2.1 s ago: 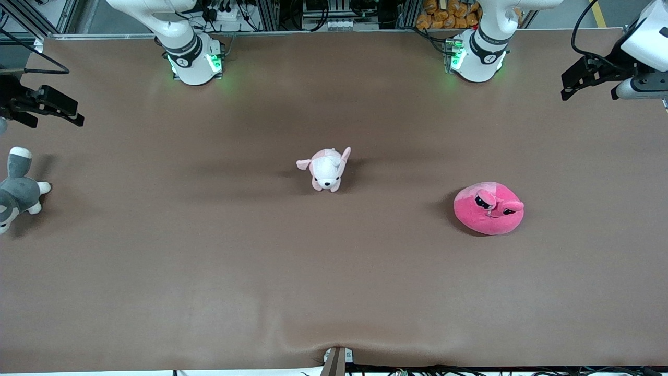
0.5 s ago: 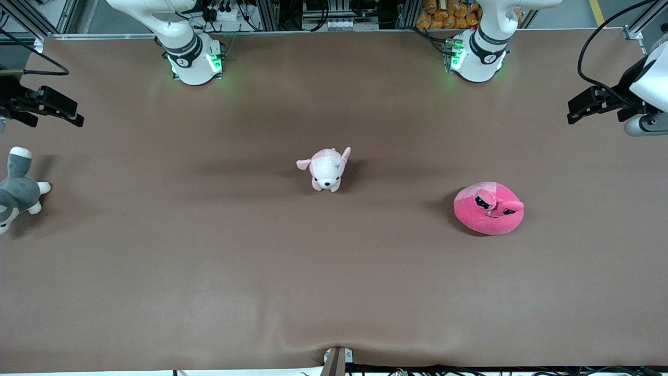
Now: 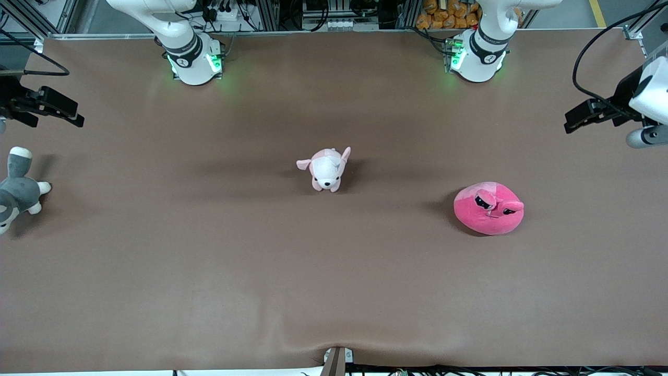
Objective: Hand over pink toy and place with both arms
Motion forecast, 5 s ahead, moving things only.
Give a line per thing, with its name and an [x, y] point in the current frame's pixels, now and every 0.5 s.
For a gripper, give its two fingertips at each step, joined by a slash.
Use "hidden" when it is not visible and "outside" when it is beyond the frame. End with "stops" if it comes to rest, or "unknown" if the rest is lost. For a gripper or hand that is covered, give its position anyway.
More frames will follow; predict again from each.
robot's left gripper: [570, 132]/[614, 124] [576, 144]/[607, 123] [573, 156]/[595, 127] [560, 166]/[572, 131] [566, 173]/[565, 134] [562, 191]/[559, 154] [554, 207]/[551, 171] [535, 215]/[533, 181] [519, 220]/[517, 188] [515, 216]/[514, 192] [516, 212]/[515, 196]
robot's right gripper: [38, 123]/[81, 123] [39, 123]/[81, 123] [39, 124]/[82, 123] [40, 124]/[82, 124] [41, 124]/[83, 124] [43, 127]/[85, 126] [45, 129]/[87, 129] [46, 130]/[88, 130] [49, 130]/[90, 130] [49, 131]/[91, 130] [48, 138]/[90, 137]

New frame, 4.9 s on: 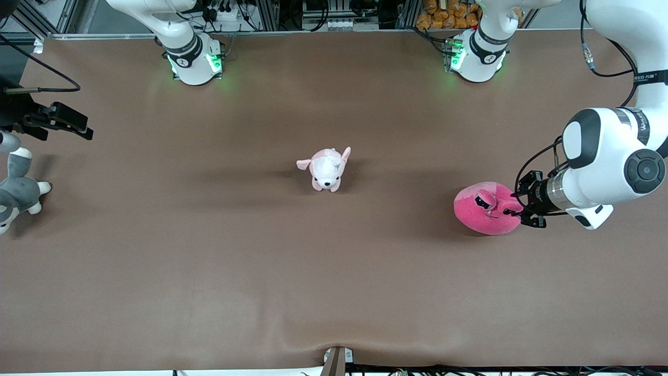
pink round plush toy: [488, 208] [488, 208] [492, 209] [485, 206] [461, 206] [419, 182] [369, 164] [352, 167] [337, 172] [329, 174] [330, 174]
robot's left gripper: [516, 213]/[515, 195] [515, 207]/[514, 200] [518, 202]/[517, 199] [523, 198]/[523, 195] [490, 192]/[489, 189] [442, 160]/[442, 157] [388, 134]/[387, 131] [343, 141]/[342, 138] [338, 141]/[337, 138] stops
robot's right gripper: [48, 136]/[90, 136] [51, 142]/[92, 142] [68, 151]/[106, 149] [94, 146]/[125, 150] [150, 141]/[172, 157] [200, 143]/[215, 167] [260, 130]/[271, 161] [292, 120]/[299, 155] [291, 135]/[295, 170] [299, 132]/[304, 166] [306, 149]/[309, 164]

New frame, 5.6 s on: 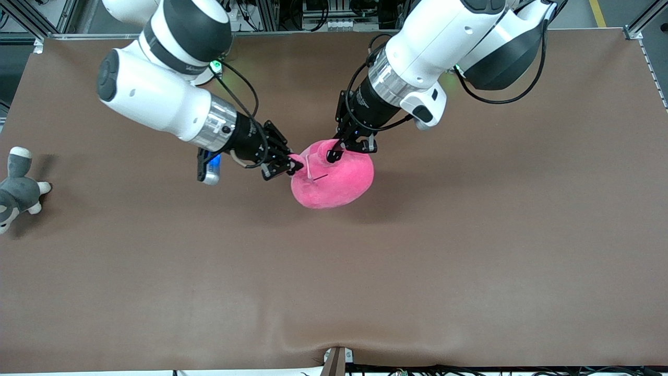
pink round plush toy: [331, 174] [263, 193] [199, 201] [170, 192] [165, 185] stops
robot's left gripper: [336, 145]/[335, 142] [347, 162]/[342, 134] [399, 168]/[418, 139] [482, 172]/[516, 154] [522, 141]/[566, 135] [559, 114]/[604, 107] [579, 111]/[624, 102] [584, 108]/[629, 98] [588, 101]/[634, 93] [588, 98]/[635, 90] unknown
robot's right gripper: [301, 163]/[301, 167] [250, 181]/[250, 185] [172, 192]/[173, 195] [144, 182]/[145, 186] [129, 161]/[134, 178] [98, 165]/[108, 188] [71, 169]/[93, 175] [62, 155]/[101, 153] [49, 133]/[89, 132] [43, 132]/[82, 132] unknown

